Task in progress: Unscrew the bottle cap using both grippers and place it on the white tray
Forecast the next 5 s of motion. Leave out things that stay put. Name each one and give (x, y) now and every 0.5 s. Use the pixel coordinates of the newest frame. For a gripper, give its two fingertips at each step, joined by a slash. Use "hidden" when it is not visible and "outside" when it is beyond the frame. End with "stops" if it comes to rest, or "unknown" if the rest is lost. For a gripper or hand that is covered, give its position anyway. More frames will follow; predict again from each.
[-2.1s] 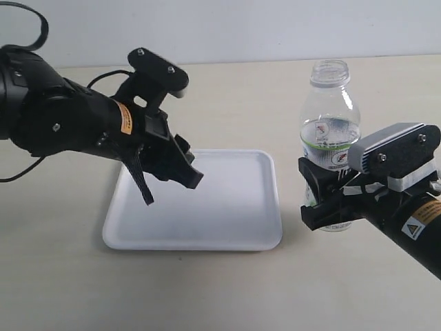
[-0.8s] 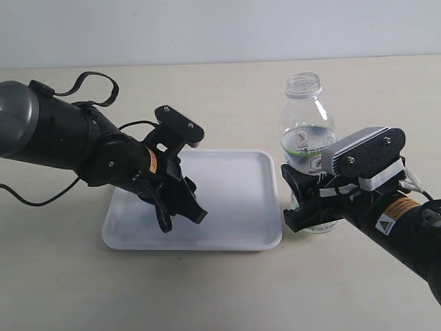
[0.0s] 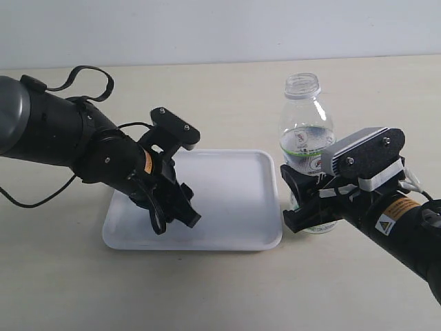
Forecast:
clear plastic bottle: (309, 154) (308, 145) (308, 140) (312, 141) (317, 144) (318, 149) stops
robot's left gripper: (161, 187)/(187, 210) (152, 170)/(182, 192) (144, 144)/(178, 166) (144, 144)/(178, 166) (144, 144)/(178, 166) (144, 144)/(178, 166) (146, 142)/(180, 164) (119, 127)/(156, 150) (74, 124)/(75, 124) (71, 123)/(71, 123) outside
robot's right gripper: (282, 170)/(320, 151) (289, 158)/(328, 143) (283, 154)/(321, 139) (283, 154)/(322, 139) (289, 158)/(330, 142) (287, 163)/(329, 146) (296, 168)/(348, 151) (317, 196)/(369, 181) (320, 208)/(371, 197) stops

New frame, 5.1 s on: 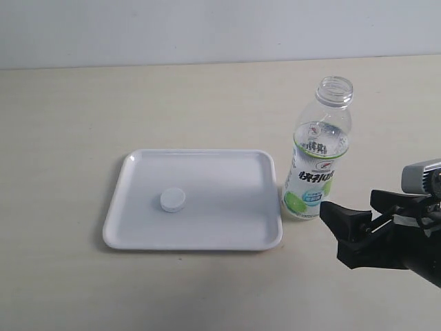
robot's right gripper: (320, 208)/(371, 197) (320, 208)/(371, 197) (320, 208)/(371, 197) (320, 208)/(371, 197) (320, 208)/(371, 197) (320, 208)/(371, 197) (326, 211)/(378, 190) outside outside outside outside

